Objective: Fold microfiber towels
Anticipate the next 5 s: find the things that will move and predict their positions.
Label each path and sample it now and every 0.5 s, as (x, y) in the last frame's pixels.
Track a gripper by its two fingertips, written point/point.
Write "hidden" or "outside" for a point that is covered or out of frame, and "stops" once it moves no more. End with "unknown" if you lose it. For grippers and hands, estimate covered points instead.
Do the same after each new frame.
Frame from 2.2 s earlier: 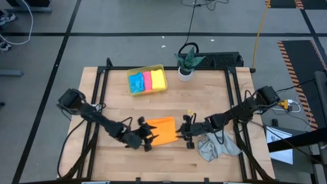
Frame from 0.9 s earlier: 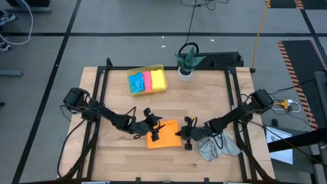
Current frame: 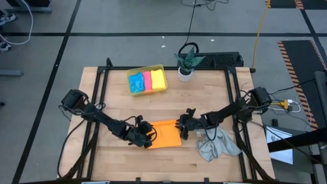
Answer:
robot's left gripper: (153, 126)/(156, 132) (154, 125)/(156, 132) (154, 133)/(154, 140) (156, 133)/(155, 140) (154, 128)/(154, 135) (154, 130)/(153, 137) (153, 133)/(153, 133) (152, 128)/(152, 128) (152, 124)/(152, 125) (152, 124)/(153, 128) (153, 122)/(153, 128)
robot's right gripper: (175, 126)/(176, 121) (175, 126)/(175, 125) (177, 142)/(177, 142) (176, 140)/(176, 140) (176, 140)/(176, 140) (176, 140)/(176, 140) (175, 135)/(175, 135) (174, 124)/(174, 124) (174, 119)/(174, 119) (175, 121)/(175, 120) (176, 117)/(176, 116)

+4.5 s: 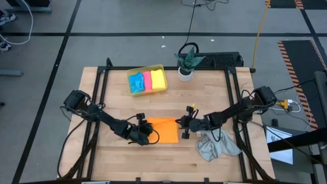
robot's left gripper: (152, 124)/(153, 128) (153, 122)/(153, 128) (147, 120)/(149, 125) (155, 121)/(156, 126) (148, 117)/(151, 121) (156, 120)/(158, 125) (171, 118)/(173, 123) (170, 112)/(172, 117) (171, 115)/(172, 120) (152, 122)/(153, 127) (149, 126)/(151, 131)
robot's right gripper: (175, 121)/(175, 120) (176, 117)/(176, 116) (176, 117)/(176, 116) (174, 123)/(174, 119) (176, 118)/(176, 118) (174, 130)/(174, 130) (176, 132)/(176, 132) (177, 135)/(177, 135) (176, 134)/(176, 134) (174, 124)/(174, 124) (174, 119)/(174, 119)

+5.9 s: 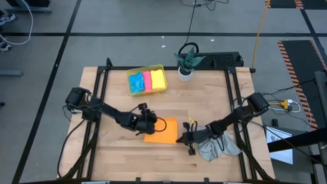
orange microfiber towel: (161, 130) (161, 130) (165, 128) (165, 127) (166, 127) (167, 126) (167, 124) (167, 124) (167, 124) (168, 131) (169, 137)
robot's left gripper: (154, 112)/(155, 117) (155, 129)/(155, 135) (155, 121)/(156, 127) (158, 123)/(158, 129) (157, 118)/(158, 124) (157, 115)/(158, 120) (163, 115)/(164, 120) (162, 115)/(163, 120) (162, 115)/(163, 121) (164, 117)/(165, 122) (168, 125)/(168, 130)
robot's right gripper: (176, 142)/(176, 142) (173, 124)/(173, 124) (179, 129)/(179, 129) (180, 126)/(180, 126) (182, 128)/(182, 128) (179, 138)/(179, 138) (175, 142)/(173, 138) (172, 140)/(171, 136) (173, 137)/(172, 135) (174, 141)/(174, 141) (173, 151)/(172, 151)

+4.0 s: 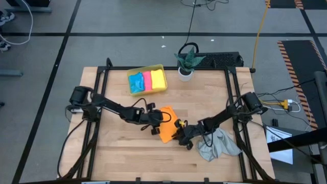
orange microfiber towel: (167, 124) (168, 131) (169, 137) (169, 138) (168, 137) (168, 131) (168, 130) (168, 130) (168, 128) (169, 126) (168, 125)
robot's left gripper: (162, 115)/(163, 121) (164, 117)/(165, 122) (168, 125)/(168, 130) (171, 131)/(170, 136) (162, 131)/(162, 136) (155, 131)/(156, 136) (158, 135)/(158, 137) (161, 134)/(161, 134) (161, 135)/(161, 135) (159, 125)/(159, 125) (159, 128)/(159, 128)
robot's right gripper: (173, 137)/(172, 135) (174, 141)/(174, 141) (173, 151)/(172, 151) (170, 153)/(170, 153) (167, 143)/(167, 143) (165, 135)/(165, 135) (169, 138)/(169, 138) (169, 138)/(169, 138) (166, 127)/(166, 127) (168, 121)/(168, 121) (168, 119)/(168, 119)

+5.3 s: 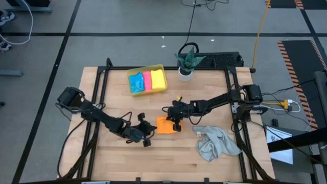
robot's left gripper: (157, 127)/(157, 128) (163, 123)/(163, 123) (160, 121)/(160, 121) (160, 120)/(160, 121) (162, 118)/(162, 118) (160, 117)/(160, 117) (162, 118)/(162, 118) (162, 121)/(162, 122) (163, 121)/(163, 121) (162, 115)/(163, 115) (166, 118)/(166, 118)
robot's right gripper: (166, 119)/(166, 119) (165, 119)/(165, 118) (166, 117)/(166, 117) (168, 117)/(169, 113) (176, 117)/(176, 116) (178, 108)/(178, 108) (174, 119)/(174, 119) (175, 120)/(175, 120) (175, 118)/(175, 118) (174, 118)/(174, 118) (173, 115)/(173, 115)

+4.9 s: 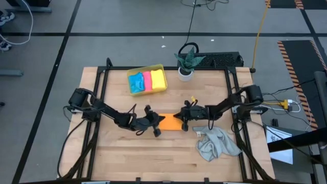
yellow plastic basket: (147, 80) (147, 80) (147, 80) (147, 80) (147, 80) (147, 80) (147, 80) (147, 80) (147, 80) (147, 80) (149, 88)
folded pink towel: (147, 81) (147, 81) (147, 81) (147, 81) (147, 81) (147, 81) (147, 81) (147, 81) (147, 81) (147, 81) (150, 89)
folded yellow towel: (158, 79) (158, 79) (158, 79) (158, 79) (158, 79) (158, 79) (158, 79) (158, 79) (158, 79) (158, 79) (160, 88)
robot's left gripper: (165, 117)/(165, 117) (165, 116)/(165, 117) (163, 117)/(163, 117) (164, 119)/(164, 119) (163, 122)/(163, 122) (163, 123)/(164, 123) (163, 122)/(163, 123) (161, 117)/(162, 118) (151, 86)/(153, 90) (150, 87)/(152, 92) (151, 98)/(151, 98)
robot's right gripper: (173, 116)/(173, 116) (174, 122)/(174, 122) (178, 125)/(178, 125) (175, 120)/(175, 120) (179, 115)/(179, 115) (177, 115)/(177, 115) (176, 121)/(176, 121) (175, 118)/(175, 118) (181, 122)/(181, 122) stops

